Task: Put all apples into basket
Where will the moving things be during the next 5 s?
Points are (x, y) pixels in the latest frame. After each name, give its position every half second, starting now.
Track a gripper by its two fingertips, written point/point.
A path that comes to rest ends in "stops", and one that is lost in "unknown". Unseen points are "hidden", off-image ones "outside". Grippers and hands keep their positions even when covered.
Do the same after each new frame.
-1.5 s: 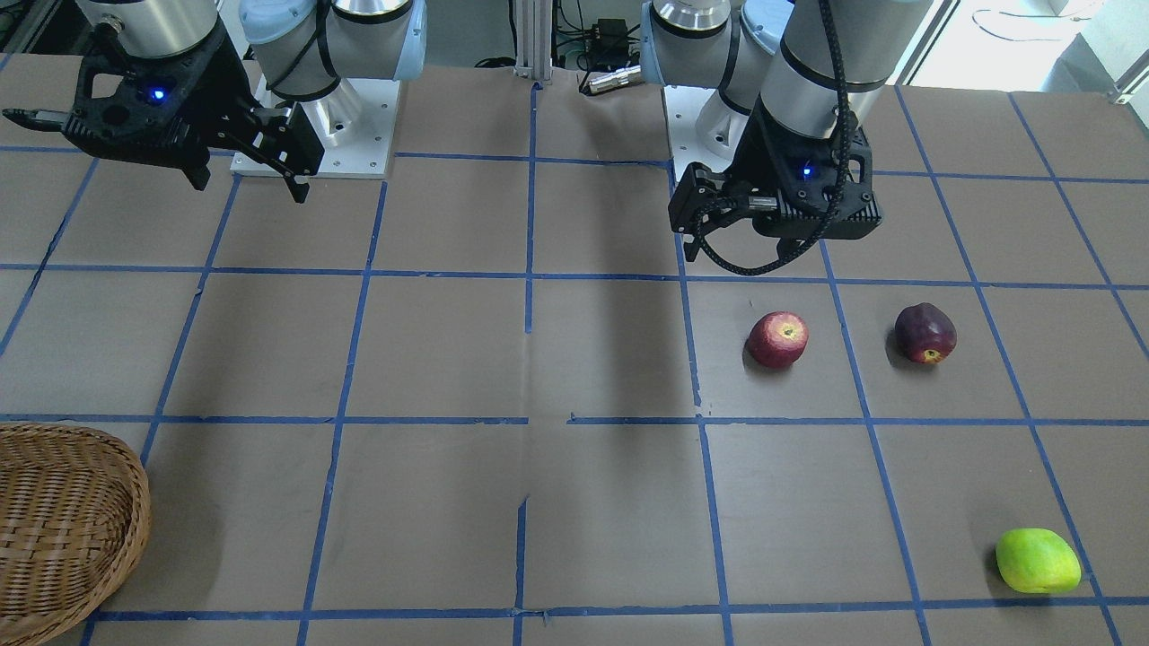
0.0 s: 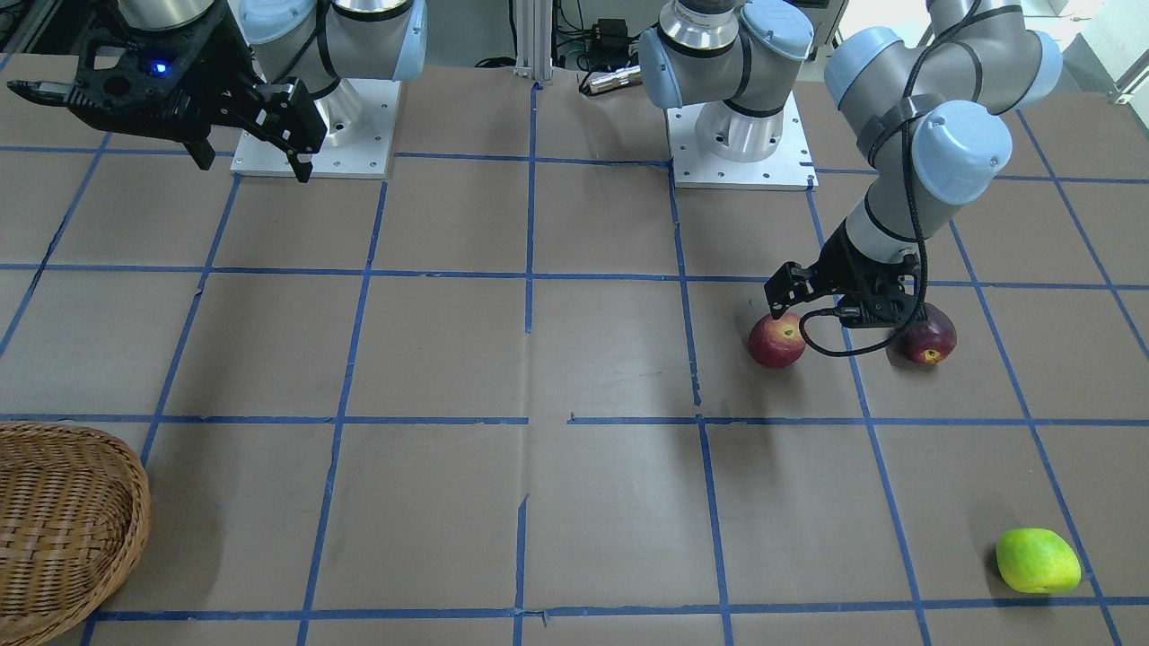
red apple: (777, 339) (778, 343) (779, 347) (751, 358) (661, 383) (610, 395) (558, 407) (517, 416) stops
robot's left gripper: (836, 310)/(774, 313) (817, 332)/(761, 335) (804, 340)/(757, 343) (781, 354)/(734, 360) (658, 375)/(606, 387) (571, 394)/(520, 404) (549, 405)/(498, 415) (574, 393)/(509, 406) (710, 359)/(643, 369) (882, 333)/(816, 333) (956, 337)/(894, 334)
robot's right gripper: (304, 178)/(214, 166) (304, 178)/(215, 166) (303, 179)/(213, 168) (303, 179)/(213, 168) (302, 180)/(212, 169) (275, 202)/(186, 186) (277, 248)/(194, 231) (286, 292)/(204, 276) (366, 321)/(287, 310) (493, 380)/(422, 366) (538, 399)/(472, 386)

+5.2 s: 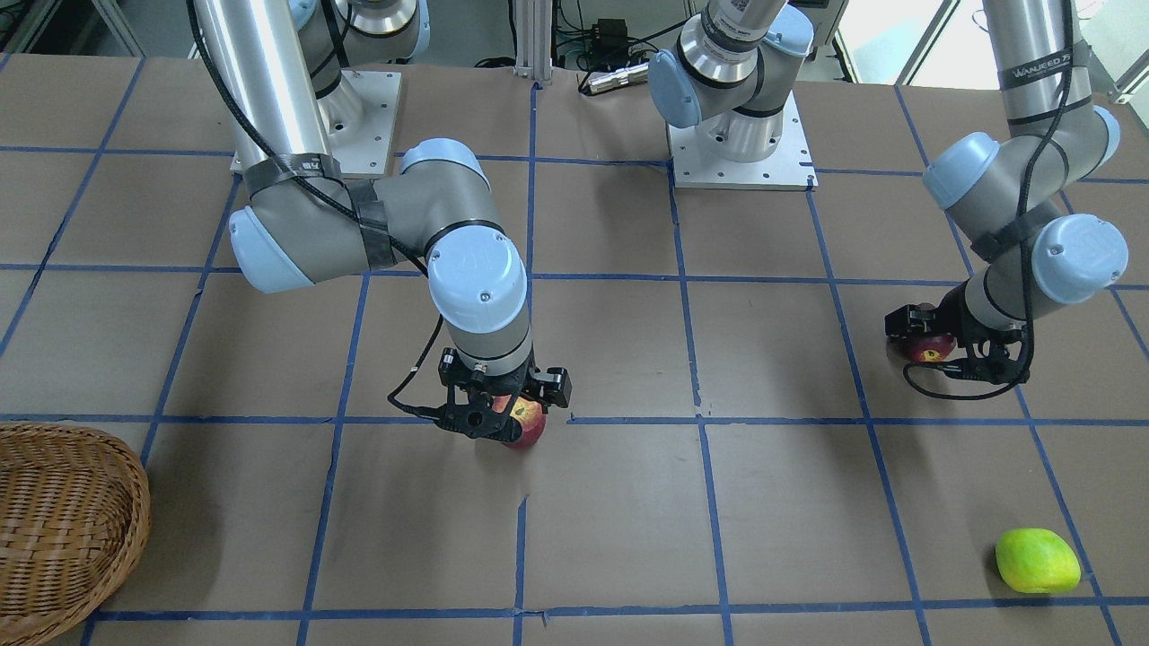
red apple: (517, 416) (518, 419) (504, 423) (350, 438) (197, 453) hidden hidden hidden hidden hidden hidden
dark purple apple: (925, 334) (921, 331) (910, 330) (835, 349) (760, 368) (692, 396) (625, 425) (557, 454) (554, 462) stops
robot's left gripper: (955, 340)/(893, 336) (944, 340)/(885, 334) (934, 344)/(884, 339) (889, 355)/(841, 349) (785, 374)/(733, 378) (630, 398)/(580, 411) (567, 399)/(522, 417) (597, 402)/(541, 424) (724, 408)/(665, 423) (877, 431)/(813, 436) (1037, 515)/(953, 506)
robot's right gripper: (544, 404)/(478, 391) (553, 416)/(490, 405) (549, 419)/(496, 410) (490, 417)/(433, 406) (260, 450)/(194, 439) (78, 462)/(7, 459) outside outside outside outside (137, 450)/(48, 441)

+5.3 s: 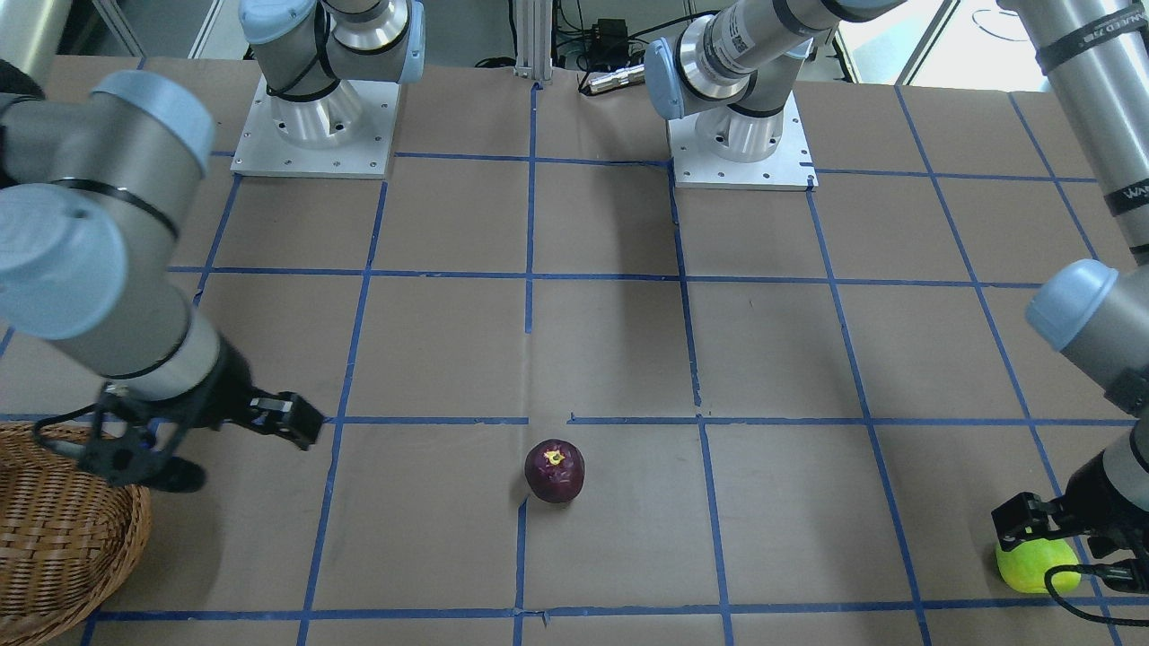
dark purple apple: (555, 470) (555, 470) (555, 470) (555, 470) (555, 470) (415, 473) (264, 475) (130, 480) (66, 492) (4, 505) (21, 514)
green apple: (1038, 560) (1038, 562) (1038, 563) (1037, 565) (999, 522) (850, 478) (692, 433) (563, 397) (543, 389) (524, 382) (527, 378)
robot's left gripper: (1086, 547)/(1003, 541) (1088, 546)/(1014, 543) (1074, 552)/(1002, 547) (1059, 557)/(996, 550) (1028, 522)/(966, 514) (886, 454)/(830, 456) (730, 407)/(675, 424) (574, 373)/(522, 394) (550, 363)/(500, 383) (556, 361)/(495, 381) (605, 301)/(537, 317)
robot's right gripper: (305, 440)/(224, 422) (521, 424)/(450, 400) (592, 437)/(524, 416) (594, 444)/(529, 423) (593, 466)/(530, 445) (573, 477)/(521, 459) (449, 479)/(392, 454) (150, 470)/(84, 452) (51, 477)/outside (33, 515)/outside (44, 512)/outside

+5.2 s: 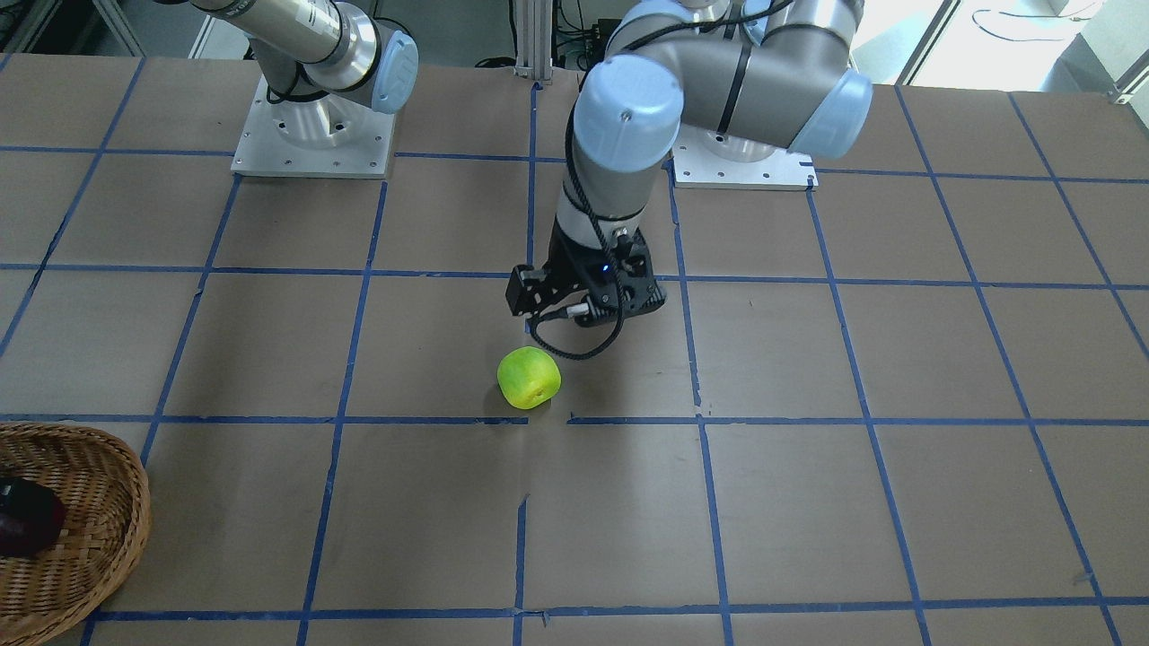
green apple: (528, 377) (528, 377) (528, 377) (528, 377) (528, 377) (527, 377) (521, 382) (515, 386) (378, 414) (174, 454) (107, 474)
robot's left gripper: (640, 263)/(569, 272) (745, 213)/(668, 207) (786, 209)/(707, 205) (794, 201)/(715, 198) (803, 200)/(722, 199) (804, 198)/(723, 196) stops
robot's right gripper: (36, 506)/outside (14, 488)/outside (180, 440)/(96, 438) (461, 369)/(381, 378) (531, 358)/(462, 368) (552, 353)/(488, 365) (558, 370)/(497, 383) (552, 379)/(495, 390) (437, 407)/(368, 408) (213, 448)/(136, 447) (103, 488)/(25, 489)

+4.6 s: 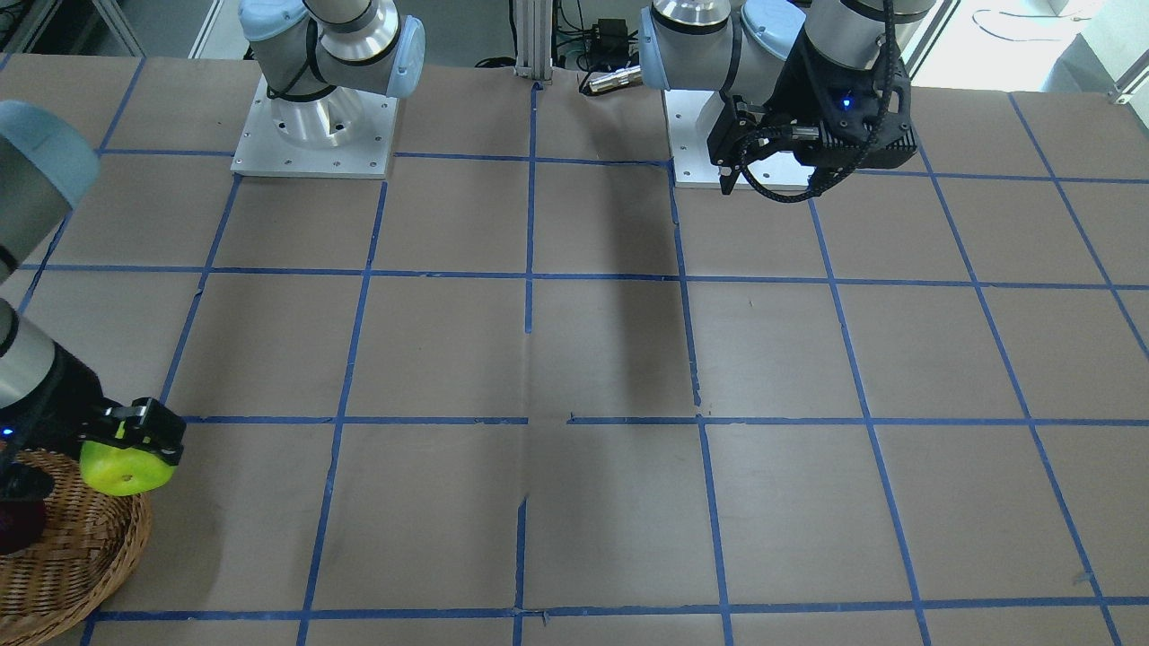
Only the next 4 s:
green apple: (126, 463) (101, 477) (77, 491) (59, 501) stops
robot's right gripper: (177, 457)/(100, 457) (96, 497)/(19, 498) (99, 501)/(22, 500) (64, 458)/outside (65, 347)/outside (164, 232)/(77, 221) (285, 207)/(196, 195) (316, 189)/(226, 181) (319, 189)/(230, 181)

